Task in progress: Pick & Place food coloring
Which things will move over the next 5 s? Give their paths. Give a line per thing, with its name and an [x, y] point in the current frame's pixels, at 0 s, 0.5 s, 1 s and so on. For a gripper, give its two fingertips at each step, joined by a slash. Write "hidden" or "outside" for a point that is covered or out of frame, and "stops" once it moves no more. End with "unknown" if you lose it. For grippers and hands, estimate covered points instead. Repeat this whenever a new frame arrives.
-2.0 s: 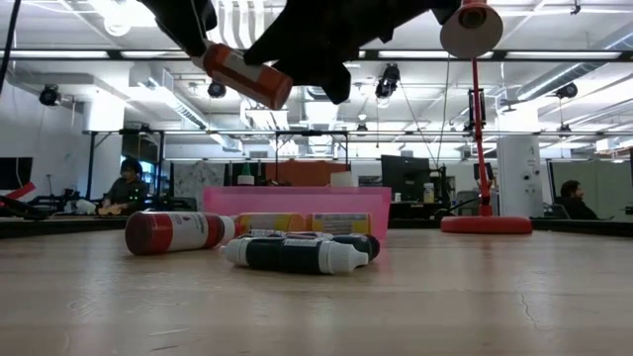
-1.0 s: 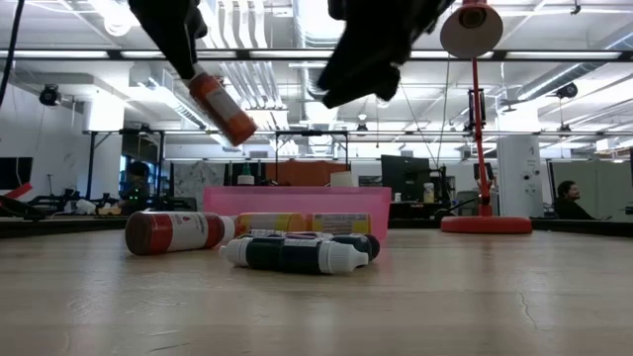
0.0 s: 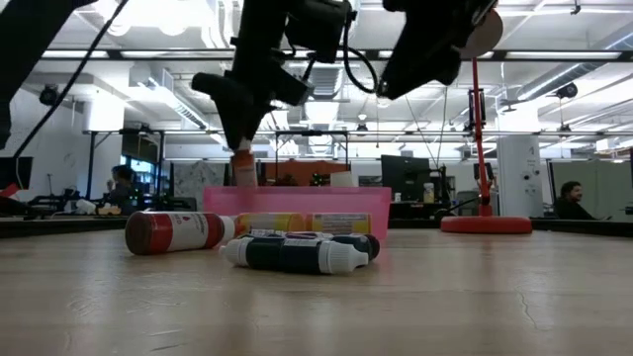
orange food coloring bottle: [245, 178] [239, 187] [234, 195] [232, 197] [231, 197] [230, 197] hidden hidden hidden hidden [230, 197]
red food coloring bottle: [182, 231] [182, 231] [182, 231] [182, 231] [182, 231] [182, 231] [182, 231] [179, 231] [176, 231] [180, 177] [188, 89]
robot's left gripper: [237, 146]/[231, 148] [236, 161]/[229, 162] [232, 174]/[223, 176] [241, 168]/[228, 173] [256, 135]/[246, 137] [219, 163]/[224, 162] [213, 218]/[229, 221] [215, 235]/[229, 239] [219, 237]/[225, 240] [236, 170]/[243, 169] [241, 62]/[243, 52]
robot's right gripper: [386, 84]/[389, 98] [421, 89]/[425, 104] [420, 87]/[424, 102] [418, 87]/[422, 101] [413, 81]/[416, 95] [414, 84]/[417, 98] [419, 99]/[424, 112] [423, 107]/[428, 120] [423, 107]/[428, 120] [413, 96]/[418, 110] [368, 2]/[366, 22]

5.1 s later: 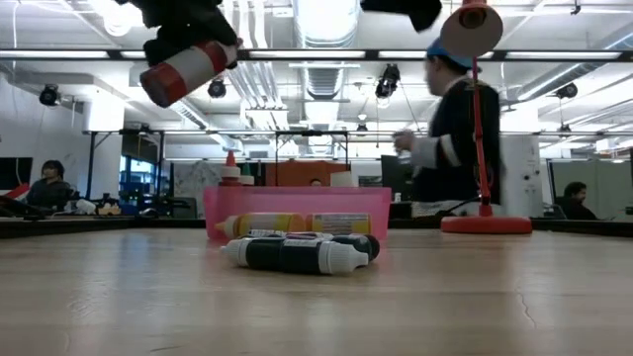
red food coloring bottle: [190, 71] [208, 50] [217, 52] [240, 44] [264, 41] [272, 43] [270, 47] [283, 60] [317, 85] [330, 228] [330, 229]
robot's left gripper: [234, 58]/[236, 46] [254, 33]/[252, 17] [274, 20]/[268, 2] [288, 1]/outside [311, 5]/outside [316, 4]/outside [318, 9]/outside [315, 36]/[312, 17] [276, 85]/[275, 73] [231, 65]/[232, 53] [187, 144]/[189, 134]
robot's right gripper: outside/[361, 4] outside/[332, 0] outside outside outside outside outside [321, 7]/[317, 8] [333, 20]/[329, 21] [330, 47]/[329, 48] [407, 79]/[405, 81]

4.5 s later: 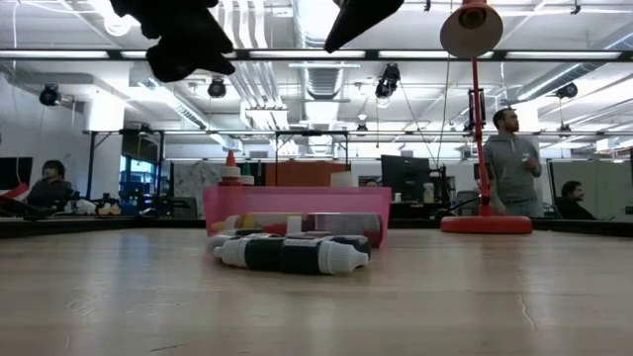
red food coloring bottle: [330, 228] [330, 229] [330, 229] [330, 229] [330, 229] [329, 218] [325, 173] [294, 111] [289, 111] [284, 108] [283, 109]
robot's left gripper: [231, 65]/[232, 53] [187, 144]/[189, 134] [180, 160]/[182, 150] [176, 161]/[179, 150] [171, 159]/[173, 148] [169, 160]/[171, 149] [168, 161]/[170, 150] [234, 65]/[234, 50] [254, 80]/[253, 67] [251, 89]/[252, 82] [251, 92]/[251, 84]
robot's right gripper: [330, 47]/[329, 48] [407, 79]/[405, 81] [460, 97]/[456, 99] [359, 105]/[351, 112] [338, 207]/[324, 201] [334, 248]/[323, 240] [324, 196]/[321, 198] [281, 111]/[283, 121] [274, 110]/[277, 120] [270, 106]/[273, 115] [270, 106]/[274, 116]

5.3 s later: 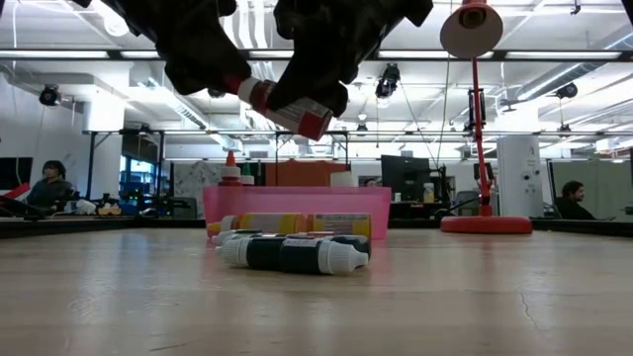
red food coloring bottle: [283, 107] [282, 105] [282, 103] [282, 99] [263, 152] [240, 210] [223, 228] [231, 228] [232, 227] [232, 226] [196, 196]
robot's left gripper: [251, 90]/[251, 79] [249, 92]/[250, 74] [253, 104]/[254, 92] [257, 95]/[257, 85] [267, 76]/[268, 67] [258, 88]/[259, 81] [192, 154]/[189, 150] [197, 198]/[191, 199] [208, 229]/[201, 233] [207, 228]/[202, 230] [169, 193]/[164, 192]
robot's right gripper: [270, 105]/[273, 115] [270, 106]/[273, 115] [266, 103]/[269, 112] [269, 104]/[271, 113] [270, 112]/[274, 123] [269, 108]/[273, 121] [284, 121]/[286, 131] [285, 120]/[288, 132] [288, 123]/[291, 135] [290, 127]/[292, 137] [312, 129]/[311, 139]

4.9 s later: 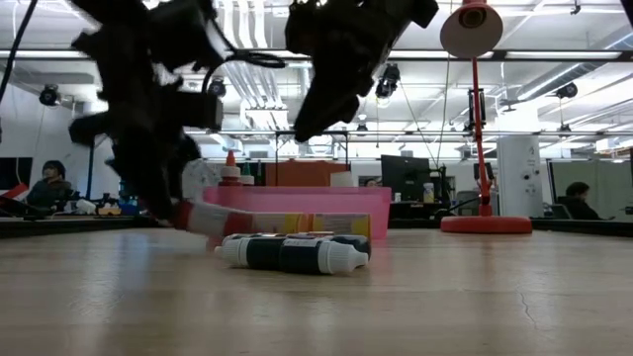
red food coloring bottle: [204, 218] [226, 124] [265, 106] [299, 147] [307, 172] [301, 183] [296, 193] [303, 194] stops
robot's left gripper: [175, 218]/[170, 218] [213, 86]/[212, 83] [227, 110]/[232, 105] [281, 141]/[290, 135] [290, 165]/[301, 162] [274, 176]/[288, 174] [276, 176]/[290, 174] [277, 171]/[305, 163] [276, 124]/[297, 111] [158, 88]/[183, 86] [19, 168]/[64, 173]
robot's right gripper: [297, 129]/[298, 138] [374, 121]/[370, 128] [404, 108]/[403, 112] [420, 99]/[420, 104] [423, 103]/[422, 108] [423, 103]/[423, 109] [416, 100]/[415, 106] [415, 97]/[413, 106] [413, 95]/[410, 104] [399, 89]/[397, 97] [384, 81]/[384, 90]

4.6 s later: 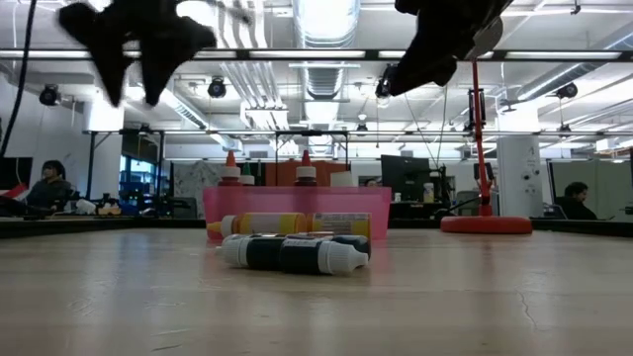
small dark bottle with white cap: hidden hidden hidden hidden hidden [12, 226] [185, 111] [252, 136] hidden hidden hidden
robot's left gripper: [121, 106]/[150, 107] outside/[40, 181] outside outside outside outside [206, 96]/[210, 94] [264, 132]/[267, 132] [260, 179]/[270, 178] [265, 96]/[278, 88] [218, 77]/[231, 69]
robot's right gripper: [391, 85]/[390, 93] [383, 81]/[384, 90] [383, 86]/[385, 94] [390, 102]/[391, 109] [385, 101]/[388, 108] [385, 102]/[387, 108] [385, 103]/[387, 108] [386, 103]/[388, 108] [387, 102]/[389, 110] [398, 130]/[392, 141] [380, 199]/[378, 199]

